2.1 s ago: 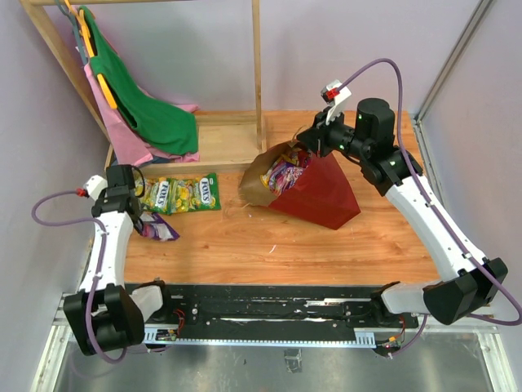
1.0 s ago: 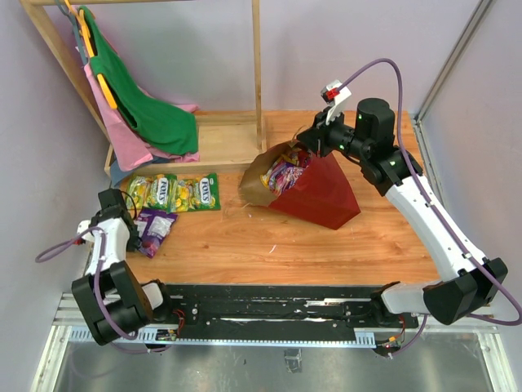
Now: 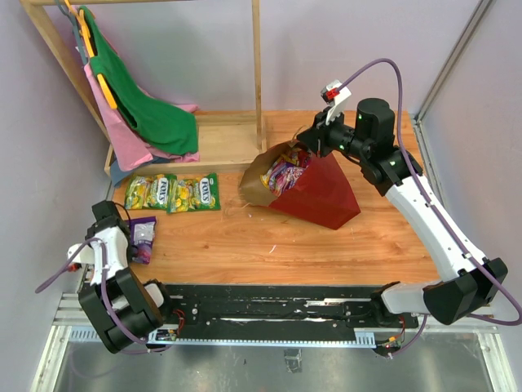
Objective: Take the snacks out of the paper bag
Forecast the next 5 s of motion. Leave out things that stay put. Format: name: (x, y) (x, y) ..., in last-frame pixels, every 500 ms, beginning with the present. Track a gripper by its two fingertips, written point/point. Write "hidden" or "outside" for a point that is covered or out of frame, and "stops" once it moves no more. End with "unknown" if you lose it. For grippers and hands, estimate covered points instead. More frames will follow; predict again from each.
red paper bag: (300, 185) (300, 185) (300, 185) (300, 185) (300, 185) (300, 184) (300, 184) (300, 184) (304, 183) (311, 176) (318, 166)
purple candy packet: (135, 239) (135, 237) (138, 226) stops
purple Fox's candy packet: (285, 176) (285, 176) (285, 177) (285, 177) (285, 177) (285, 178) (285, 178) (285, 178) hidden hidden (308, 163)
small yellow snack packet: (268, 176) (268, 176) (268, 176) (268, 176) (268, 176) (268, 176) hidden hidden hidden hidden (282, 168)
robot's left gripper: (123, 262)/(123, 262) (122, 259)/(122, 257) (127, 263)/(127, 236) (118, 241)/(123, 211) (175, 199)/(191, 184) (229, 195)/(250, 189) (234, 187)/(257, 182) (259, 175)/(284, 176) (285, 186)/(309, 189) (301, 178)/(325, 172) (313, 159)/(333, 147)
robot's right gripper: (297, 136)/(297, 136) (297, 136)/(297, 136) (296, 137)/(296, 136) (294, 136)/(294, 135) (293, 136)/(293, 136) (292, 135)/(293, 135) (289, 138)/(290, 137) (287, 138)/(288, 138) (295, 136)/(295, 136) (286, 127)/(286, 127) (296, 123)/(297, 122)

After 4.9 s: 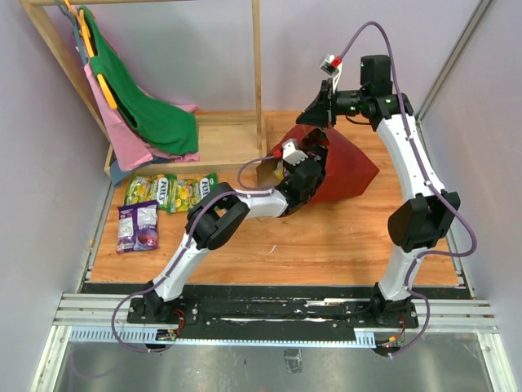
purple Fox's candy packet: (308, 163) (313, 168) (312, 172) (308, 172) (308, 172) (308, 173) (308, 174) (308, 174) (308, 174) (297, 172) (284, 170)
robot's left gripper: (313, 162)/(333, 150) (303, 160)/(326, 158) (285, 168)/(310, 165) (272, 186)/(295, 181) (282, 185)/(298, 182) (287, 187)/(287, 187) (279, 181)/(289, 180) (283, 186)/(299, 184) (285, 186)/(301, 184) (297, 183)/(301, 183) (290, 175)/(291, 175)
robot's right gripper: (296, 121)/(296, 121) (309, 138)/(309, 137) (319, 135)/(319, 135) (318, 131)/(318, 131) stops

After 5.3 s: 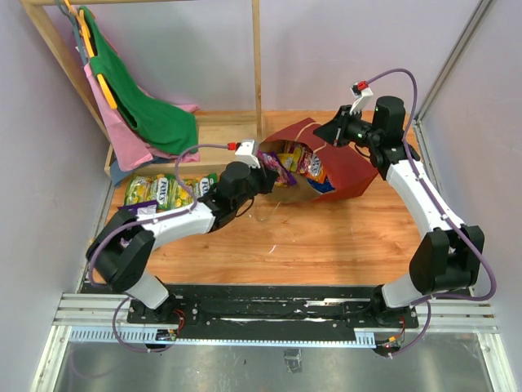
purple Fox's candy packet: (275, 169) (250, 187) (221, 216) (211, 223) (206, 225) (202, 227) (189, 228) (185, 228) stops
robot's left gripper: (277, 172)/(278, 172) (253, 189)/(253, 189) (210, 214)/(210, 214) (198, 221)/(198, 221) (168, 216)/(186, 197) (203, 223)/(214, 215) (193, 229)/(202, 216) (182, 223)/(195, 210) (186, 211)/(204, 199) (189, 212)/(208, 200) (174, 221)/(191, 205)

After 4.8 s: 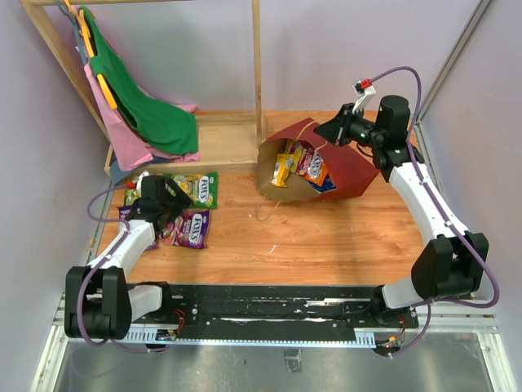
robot's left gripper: (174, 214)/(190, 199) (168, 230)/(183, 212) (164, 229)/(180, 211) (162, 217)/(180, 199) (167, 193)/(189, 179) (209, 171)/(234, 166) (248, 177)/(271, 177) (268, 181)/(289, 182) (271, 184)/(294, 184) (273, 174)/(295, 176) (274, 178)/(287, 179)

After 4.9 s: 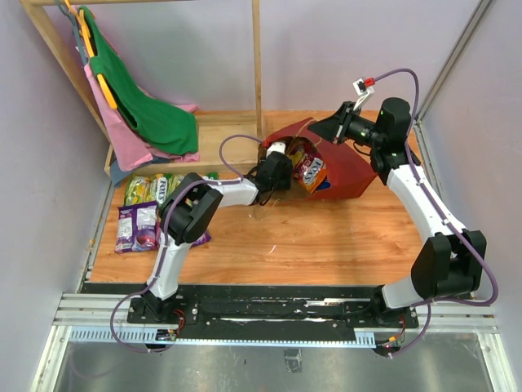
small yellow snack packet: hidden (278, 171) (248, 176) hidden hidden (227, 189) stops
robot's left gripper: (273, 177)/(288, 179) (272, 181)/(277, 181) (243, 187)/(249, 187) (222, 212)/(229, 211) (224, 200)/(230, 200) (218, 189)/(243, 186) (225, 187)/(251, 187) (224, 195)/(248, 195) (254, 204)/(278, 210) (279, 206)/(298, 214) (293, 192)/(315, 200)
robot's right gripper: (309, 127)/(309, 126) (309, 126)/(309, 126) (309, 125)/(309, 125) (309, 125)/(309, 125) (308, 125)/(308, 125) (307, 126)/(307, 126) (308, 129)/(309, 129) (321, 128)/(321, 128) (334, 128)/(334, 128) stops

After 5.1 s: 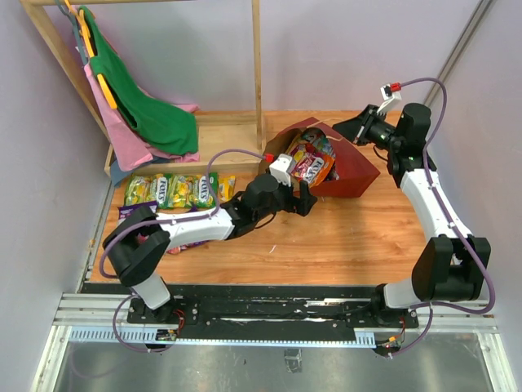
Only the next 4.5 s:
red paper bag: (316, 160) (316, 160) (318, 159) (322, 157) (327, 154) (331, 151) (329, 154) (325, 158) stops
blue snack packet: (328, 174) (328, 174) (328, 174) hidden hidden hidden hidden (347, 173) stops
robot's left gripper: (294, 188)/(317, 198) (299, 180)/(320, 200) (314, 186)/(328, 205) (328, 192)/(329, 193) (341, 177)/(341, 178) (351, 176)/(359, 194) (308, 164)/(321, 185) (296, 181)/(316, 191) (272, 191)/(294, 200) (299, 196)/(319, 203)
robot's right gripper: (334, 126)/(334, 126) (331, 126)/(331, 126) (330, 127)/(330, 127) (325, 126)/(326, 126) (319, 117)/(320, 117) (331, 118)/(332, 118) (333, 137)/(333, 137) (332, 137)/(333, 137) stops

